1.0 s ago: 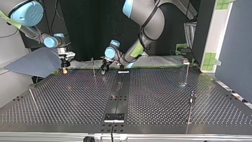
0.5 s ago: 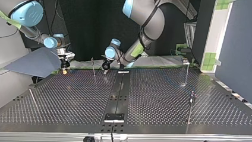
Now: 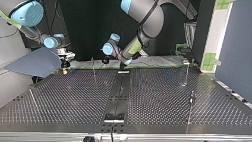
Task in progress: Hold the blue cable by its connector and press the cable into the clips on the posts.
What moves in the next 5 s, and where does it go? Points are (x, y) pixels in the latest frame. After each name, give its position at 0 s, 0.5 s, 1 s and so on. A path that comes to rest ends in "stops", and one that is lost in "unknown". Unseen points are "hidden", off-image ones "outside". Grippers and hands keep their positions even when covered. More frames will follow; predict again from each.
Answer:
robot's left gripper: (104, 65) (99, 62) (96, 56) (97, 59) (96, 58) (95, 57) (95, 57) (96, 55) (98, 60) (100, 62) (101, 60)

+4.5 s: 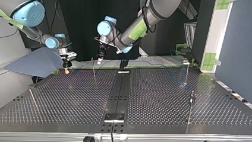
robot's left gripper: (100, 62) (101, 60) (103, 56) (106, 52) (111, 47) (116, 44) (121, 38) (127, 29) (130, 24) stops
robot's right gripper: (70, 71) (70, 71) (70, 71) (71, 71) (71, 71) (72, 71) (74, 72) (70, 76) stops

